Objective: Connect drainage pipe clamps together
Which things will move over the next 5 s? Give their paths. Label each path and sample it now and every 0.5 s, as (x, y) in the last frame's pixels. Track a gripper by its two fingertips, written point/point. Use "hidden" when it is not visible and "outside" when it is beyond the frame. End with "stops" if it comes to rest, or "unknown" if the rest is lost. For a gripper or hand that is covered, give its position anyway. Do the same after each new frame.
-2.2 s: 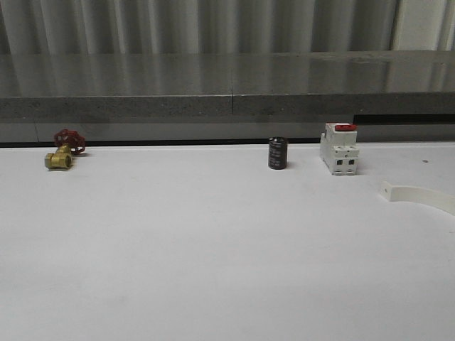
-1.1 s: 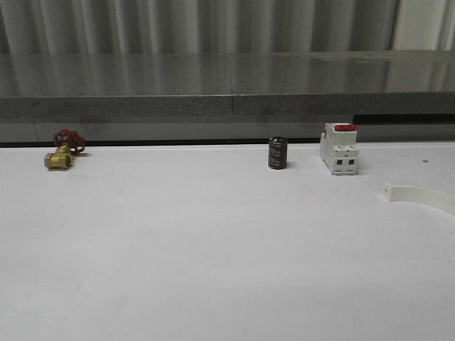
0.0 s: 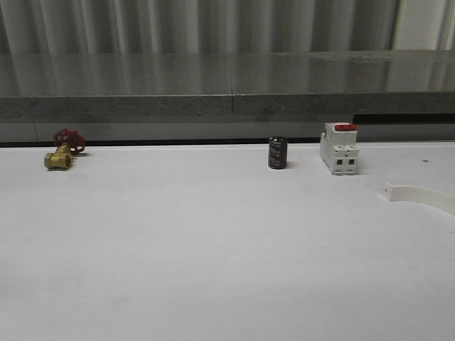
white half-ring pipe clamp: hidden hidden hidden hidden (71, 137) (119, 201) (123, 213) stops
robot's left gripper: outside outside outside outside (52, 140)/(64, 139) (88, 218)/(101, 216) (87, 196)/(116, 191) (3, 81)/(3, 81) outside outside outside

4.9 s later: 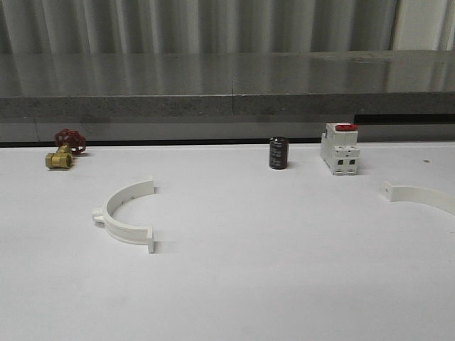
white half-ring pipe clamp: (435, 212) (435, 212) (435, 212) (433, 208) (357, 175) (272, 180) (202, 208) (185, 211) stops
robot's right gripper: outside outside outside outside (389, 171)/(406, 172) (271, 178)/(287, 179) (215, 207)/(231, 208) (200, 208)/(215, 210) (184, 205)/(219, 207) (228, 136)/(228, 136) (315, 71)/(316, 71)

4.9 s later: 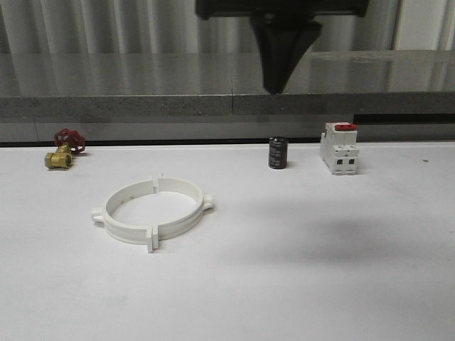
robot's right gripper: (272, 89)/(272, 89) (424, 28)/(424, 28) outside outside outside outside outside stops

